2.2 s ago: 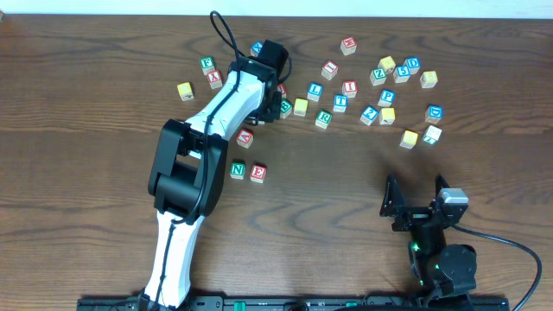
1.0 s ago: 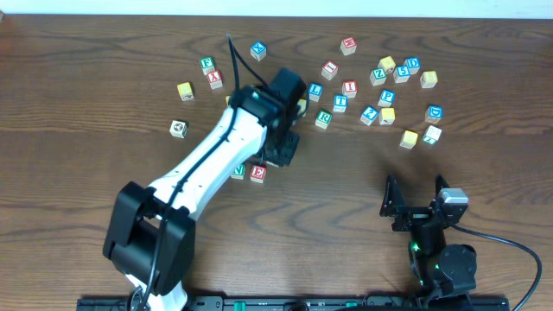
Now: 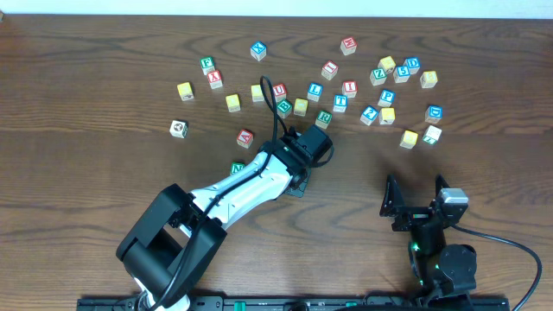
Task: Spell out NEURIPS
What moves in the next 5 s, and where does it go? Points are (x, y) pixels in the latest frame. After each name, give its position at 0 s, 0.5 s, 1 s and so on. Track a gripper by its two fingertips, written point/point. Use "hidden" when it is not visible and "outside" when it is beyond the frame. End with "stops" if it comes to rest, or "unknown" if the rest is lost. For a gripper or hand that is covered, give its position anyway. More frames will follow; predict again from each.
left gripper: (276, 181)/(290, 187) (270, 181)/(285, 185) (268, 181)/(282, 186) (265, 177)/(279, 181) (262, 173)/(276, 177) stops

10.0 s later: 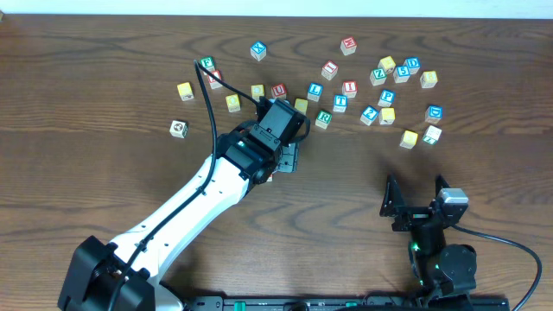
left gripper: (261, 164)/(282, 167) (261, 163)/(282, 166) (266, 153)/(287, 156) (282, 133)/(303, 139) (302, 117)/(321, 126) (308, 118)/(326, 127) (314, 118)/(331, 128) stops

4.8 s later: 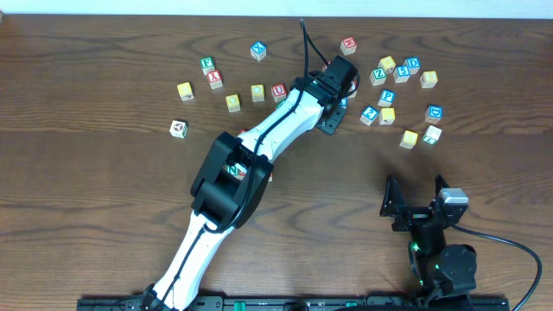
left gripper: (314, 116)/(331, 124) (316, 117)/(329, 124) (316, 117)/(329, 124) (311, 115)/(325, 122) (283, 118)/(300, 124) (279, 140)/(295, 144) (275, 162)/(291, 164) (273, 176)/(288, 177) (273, 179)/(288, 180) stops

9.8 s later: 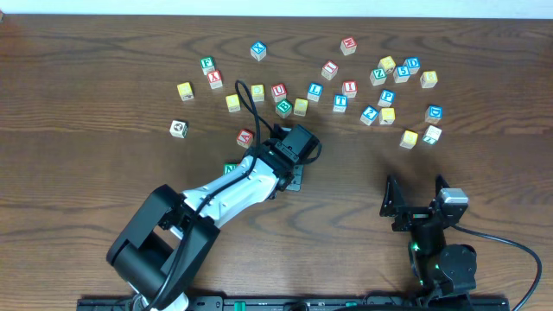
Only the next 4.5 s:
left gripper: (270, 178)/(285, 180) (272, 177)/(287, 179) (272, 177)/(286, 178) (271, 177)/(285, 177) (269, 177)/(284, 177) (269, 178)/(284, 178) (269, 178)/(283, 178) (264, 179)/(284, 179) (258, 179)/(279, 180) (251, 181)/(273, 181)

